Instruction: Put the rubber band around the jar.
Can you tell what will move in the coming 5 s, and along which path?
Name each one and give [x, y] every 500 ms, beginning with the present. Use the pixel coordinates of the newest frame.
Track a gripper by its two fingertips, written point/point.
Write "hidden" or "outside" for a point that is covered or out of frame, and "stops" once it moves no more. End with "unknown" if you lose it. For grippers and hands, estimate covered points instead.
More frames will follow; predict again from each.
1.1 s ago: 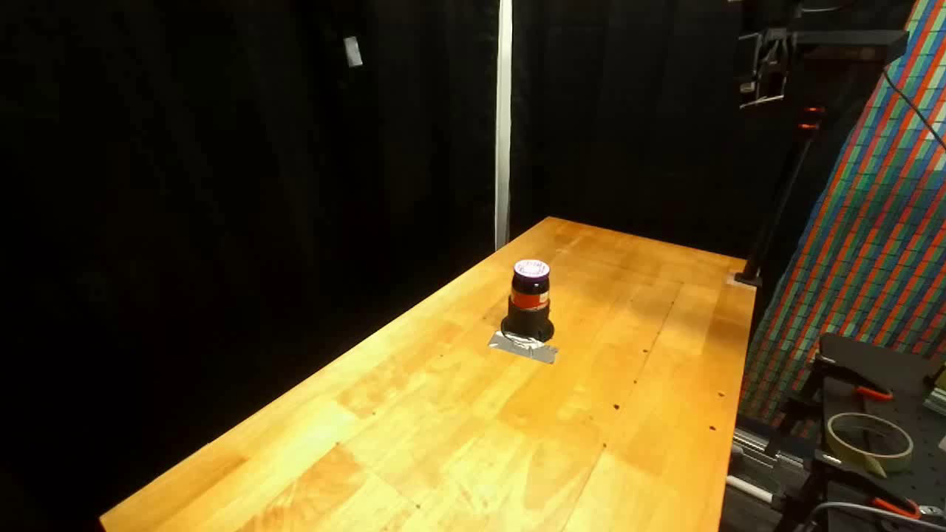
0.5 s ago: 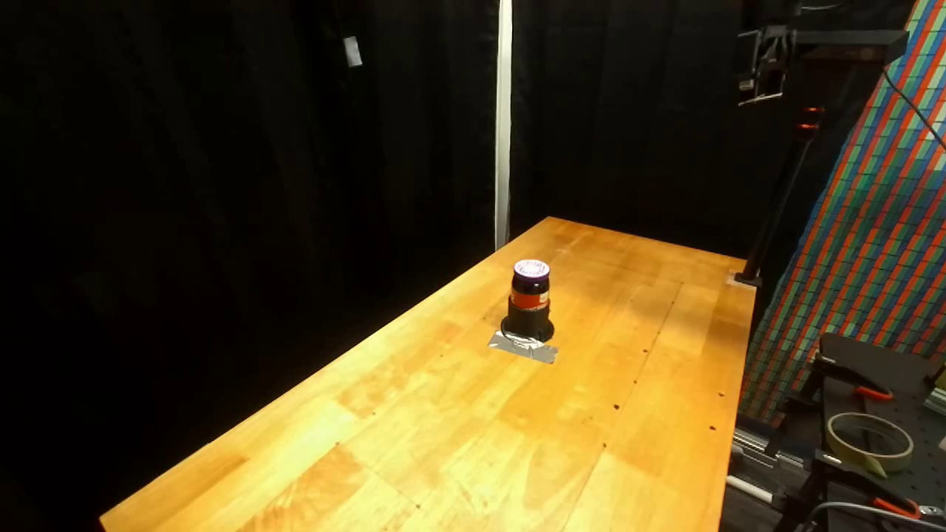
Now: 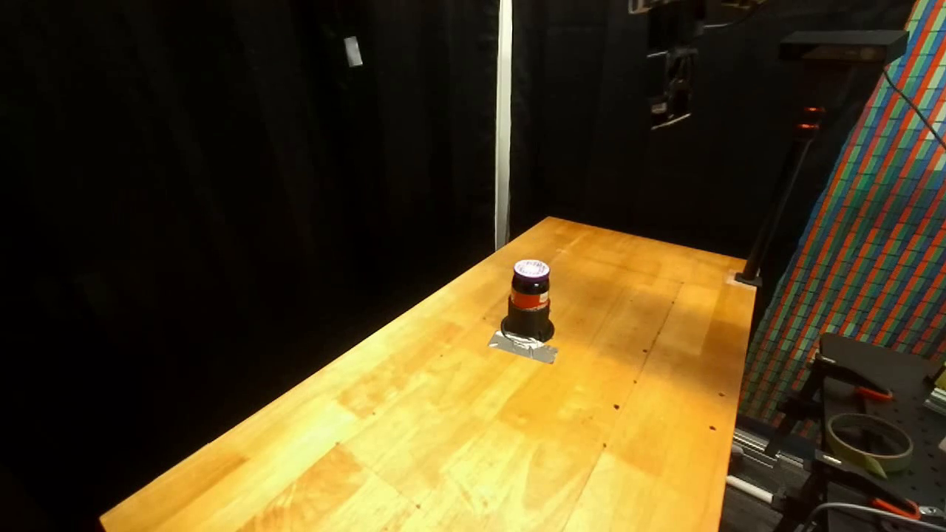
thin white rubber band: [671, 121] [567, 171] [530, 212] [526, 248] [527, 266] [531, 275] [535, 281] [538, 285] [535, 288] stops
gripper: [683, 119]/[664, 128] [567, 170]/[539, 176] [537, 214]/[508, 222] [539, 245]/[511, 257] [539, 261]/[512, 274] [546, 266]/[520, 280] [560, 271]/[534, 285] [579, 285]/[557, 299] [574, 287]/[567, 291] [564, 274]/[563, 275] [549, 267]/[548, 267]

